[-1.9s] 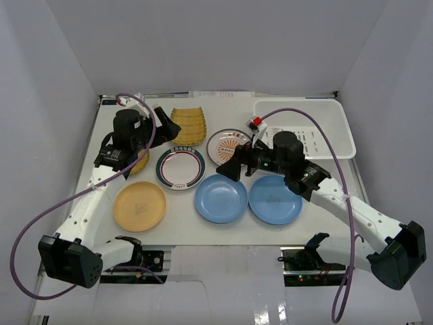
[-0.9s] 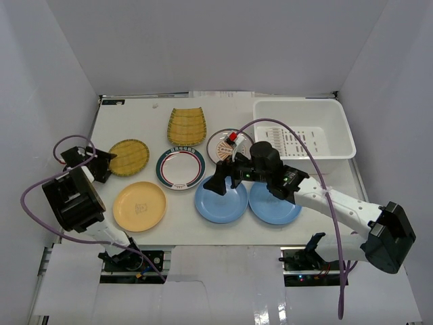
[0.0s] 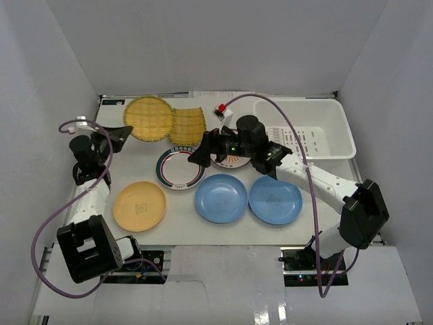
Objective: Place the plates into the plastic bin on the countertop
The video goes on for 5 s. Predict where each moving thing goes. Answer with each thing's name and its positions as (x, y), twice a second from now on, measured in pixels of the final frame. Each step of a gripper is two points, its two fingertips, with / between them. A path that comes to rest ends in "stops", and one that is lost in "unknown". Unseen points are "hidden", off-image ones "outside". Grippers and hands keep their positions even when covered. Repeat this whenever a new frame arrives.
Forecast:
round woven bamboo plate: (148, 118) (200, 137) (249, 120) (287, 134) (291, 144) stops
rectangular woven bamboo plate: (187, 127) (187, 127) (187, 127) (187, 127) (187, 125) (197, 117) (210, 123) (250, 117) (290, 125) (298, 139) (297, 142)
white plate with green and red rim: (181, 168) (181, 168) (181, 168) (181, 168) (181, 168) (181, 168) (181, 168) (181, 168) (181, 168) (180, 167) (177, 159)
robot's left gripper: (131, 127)/(131, 127) (178, 138)/(178, 138) (177, 116)/(186, 108) (164, 136)/(175, 128) (175, 132)/(175, 132) (167, 115)/(167, 115) (198, 139)/(198, 139) (195, 134)/(200, 132) (159, 149)/(176, 144) (153, 167)/(165, 163) (162, 156)/(162, 156)
robot's right gripper: (189, 157)/(202, 149) (218, 133)/(231, 133) (250, 124)/(251, 124) (308, 134)/(309, 135) (302, 135)/(318, 145) (262, 122)/(279, 124) (222, 138)/(236, 137) (264, 120)/(265, 120) (315, 135)/(315, 136) (307, 131)/(321, 144) (274, 129)/(288, 134)

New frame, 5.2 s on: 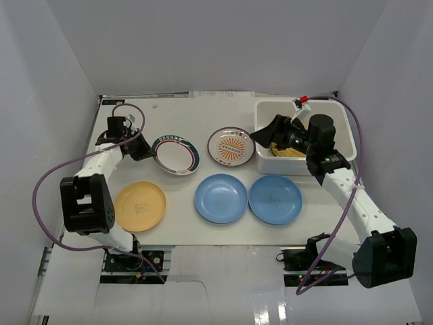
white plate with green and red rim: (175, 155) (202, 136) (252, 120) (290, 135) (296, 140) stops
plate with orange sunburst pattern: (231, 147) (231, 147) (231, 147) (231, 147) (231, 147) (222, 141) (211, 116) (224, 128) (263, 122) (290, 140) (301, 143)
robot's left gripper: (156, 153)/(156, 153) (177, 134)/(177, 134) (187, 132)/(193, 127) (201, 153)/(211, 146) (209, 150)/(211, 149) (205, 148)/(205, 148) (185, 121)/(185, 121) (195, 133)/(195, 133) (186, 153)/(198, 150) (188, 188)/(201, 187) (192, 199)/(200, 199)
robot's right gripper: (251, 134)/(265, 135) (221, 140)/(235, 138) (269, 123)/(270, 123) (313, 138)/(315, 140) (316, 131)/(332, 144) (278, 132)/(295, 137) (242, 135)/(256, 134) (240, 130)/(245, 130) (290, 118)/(291, 118) (301, 133)/(315, 146) (269, 148)/(288, 150)

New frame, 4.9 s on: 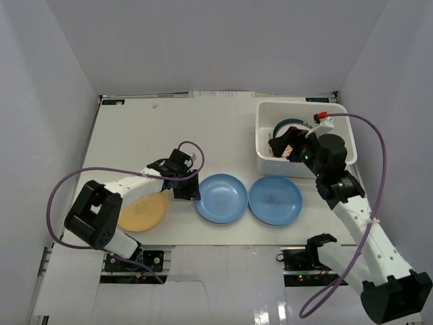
blue plate: (221, 198) (216, 187) (196, 158) (194, 138) (229, 126) (280, 124) (300, 134) (304, 140) stops
blue plate: (275, 200) (274, 200) (261, 199) (289, 128) (301, 134) (303, 142) stops
yellow plastic plate: (140, 207) (140, 207) (140, 207) (140, 207) (140, 207) (140, 207) (140, 207) (140, 207) (141, 206) (164, 192) (294, 102)
robot's left gripper: (191, 198)/(200, 198) (194, 189)/(194, 189) (165, 154)/(165, 154) (163, 139)/(163, 139) (206, 126)/(206, 126) (252, 119)/(252, 119) (268, 123)/(287, 124) (176, 76)/(200, 75) (140, 164)/(162, 163) (138, 166)/(161, 166) (173, 166)/(193, 169)
robot's right gripper: (272, 140)/(291, 143) (251, 205)/(268, 200) (248, 209)/(248, 209) (242, 140)/(242, 140) (279, 135)/(285, 135) (336, 103)/(337, 103) (316, 115)/(320, 117) (207, 163)/(219, 157) (161, 200)/(174, 195) (178, 176)/(178, 176) (322, 117)/(323, 118)

